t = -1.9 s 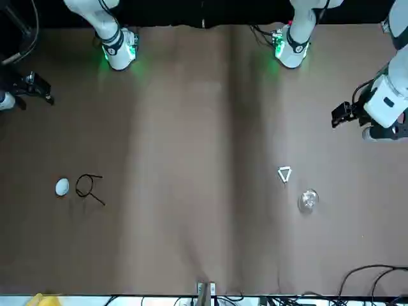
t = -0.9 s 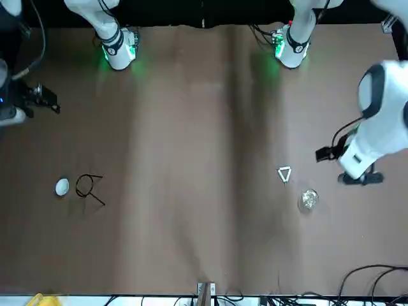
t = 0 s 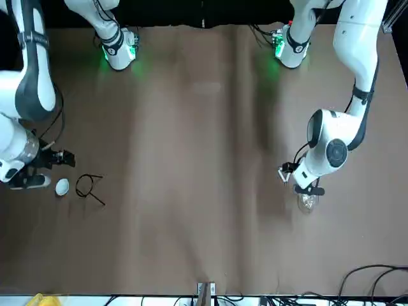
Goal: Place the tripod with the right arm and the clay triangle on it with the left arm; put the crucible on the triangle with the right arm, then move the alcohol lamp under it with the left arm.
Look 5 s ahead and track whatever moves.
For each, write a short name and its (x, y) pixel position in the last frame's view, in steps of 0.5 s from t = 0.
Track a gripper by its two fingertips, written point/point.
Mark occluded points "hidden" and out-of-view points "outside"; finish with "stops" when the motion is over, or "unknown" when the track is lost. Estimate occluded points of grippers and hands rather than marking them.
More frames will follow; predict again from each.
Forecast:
black metal tripod: (89, 188) (89, 188) (89, 188) (89, 188) (89, 188) (89, 189) (89, 191) (101, 185) (140, 171) (177, 159) (193, 168)
white clay triangle: (284, 174) (284, 174) (284, 174) (285, 174) (285, 175) (287, 176) (287, 177) (289, 169) (293, 160) (287, 152) (280, 148)
left gripper: (75, 166)/(73, 160) (72, 181)/(72, 175) (79, 189)/(78, 184) (80, 190)/(80, 185) (82, 190)/(81, 185) (82, 189)/(81, 186) (81, 190)/(80, 186) (94, 184)/(93, 179) (137, 168)/(136, 163) (178, 155)/(177, 151) (195, 163)/(194, 159)
right gripper: (284, 172)/(282, 167) (282, 173)/(281, 168) (282, 174)/(281, 169) (283, 173)/(282, 169) (285, 173)/(283, 169) (286, 173)/(285, 170) (287, 173)/(286, 170) (291, 168)/(290, 163) (296, 161)/(296, 156) (291, 153)/(291, 149) (283, 150)/(283, 146)

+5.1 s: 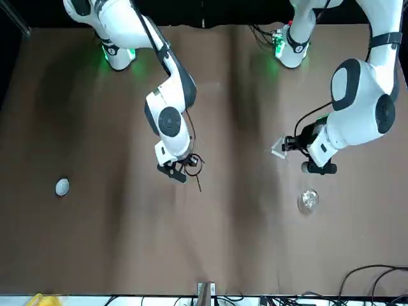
black metal tripod: (194, 170) (203, 164) stops
white clay triangle: (279, 148) (274, 148) (272, 147) (264, 145) (247, 146) (228, 153) (213, 154) (205, 156) (203, 157) stops
left gripper: (197, 164)/(196, 161) (206, 158)/(205, 154) (208, 157)/(208, 154) (210, 159)/(210, 154) (192, 164)/(193, 159) (142, 182)/(143, 176) (94, 196)/(94, 191) (67, 196)/(66, 190) (60, 193)/(59, 187) stops
right gripper: (282, 149)/(282, 145) (278, 149)/(278, 145) (275, 148)/(275, 144) (268, 146)/(268, 142) (250, 146)/(250, 142) (230, 152)/(230, 148) (214, 152)/(214, 148) (207, 153)/(206, 149) (205, 154)/(203, 150) (205, 155)/(203, 151) (203, 158)/(202, 152)

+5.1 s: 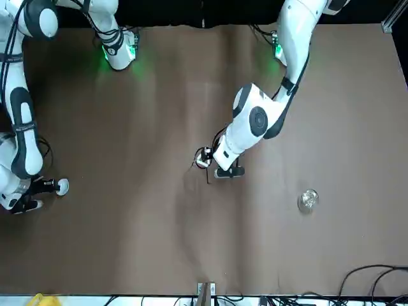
white crucible: (62, 187) (64, 186) (71, 188) (95, 178) (125, 164) (155, 157) (185, 150) (202, 148) (203, 153) stops
left gripper: (60, 190)/(59, 185) (61, 189)/(60, 185) (68, 191)/(67, 187) (91, 180)/(90, 176) (121, 167)/(120, 162) (151, 158)/(151, 154) (182, 150)/(181, 146) (199, 148)/(198, 144) (201, 152)/(200, 148) stops
right gripper: (203, 159)/(202, 152) (240, 180)/(239, 173) (282, 187)/(281, 180) (313, 185)/(313, 180) (337, 183)/(338, 179) (340, 186)/(346, 194) (343, 189)/(354, 208) (339, 192)/(351, 217) (327, 191)/(337, 215) (317, 186)/(324, 211) (309, 186)/(316, 211)

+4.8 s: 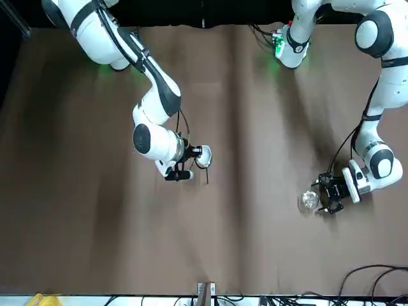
glass alcohol lamp: (308, 201) (308, 200) (306, 200) (301, 201) (288, 198) (255, 185) (228, 179) (223, 177) (218, 174) (216, 174) (215, 173)
left gripper: (202, 154)/(201, 149) (202, 154)/(201, 149) (201, 156)/(200, 151) (198, 160)/(198, 154) (187, 163)/(187, 157) (153, 164)/(153, 156) (108, 147)/(107, 135) (76, 123)/(72, 117) (78, 117)/(75, 111) (77, 115)/(74, 110) (72, 115)/(70, 110)
right gripper: (312, 185)/(318, 210) (305, 188)/(313, 211) (300, 190)/(308, 212) (295, 190)/(301, 212) (283, 187)/(287, 208) (250, 175)/(250, 194) (222, 170)/(222, 189) (218, 168)/(218, 188) (214, 166)/(214, 185) (213, 165)/(212, 184) (211, 164)/(211, 183)

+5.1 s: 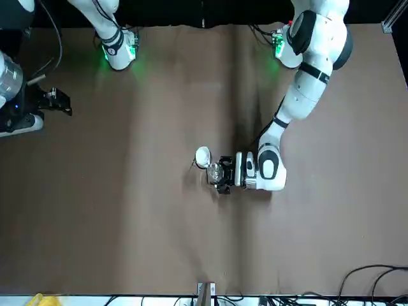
right gripper: (211, 164)/(210, 183) (210, 163)/(210, 182) (209, 162)/(208, 182) (210, 162)/(209, 183) (212, 163)/(212, 186) (216, 165)/(215, 188) (221, 168)/(220, 192) (223, 169)/(222, 193) (222, 170)/(221, 190) (219, 169)/(218, 186) (216, 166)/(215, 184)

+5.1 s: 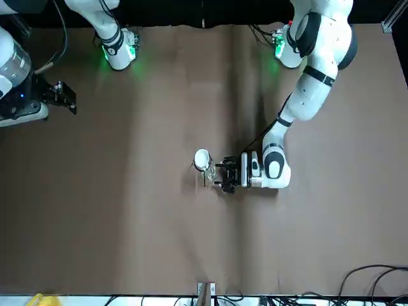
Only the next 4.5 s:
left gripper: (76, 114)/(73, 109) (76, 114)/(73, 109) (76, 114)/(73, 109) (76, 114)/(73, 109) (73, 114)/(70, 109) (71, 115)/(68, 109) (66, 112)/(63, 107) (62, 109)/(58, 105) (58, 107)/(55, 103) (58, 107)/(55, 103)
right gripper: (215, 165)/(214, 183) (212, 162)/(211, 180) (211, 160)/(209, 178) (210, 159)/(208, 177) (210, 159)/(208, 176) (211, 158)/(208, 176) (213, 160)/(211, 179) (216, 162)/(215, 184) (231, 167)/(232, 192) (253, 172)/(256, 198)

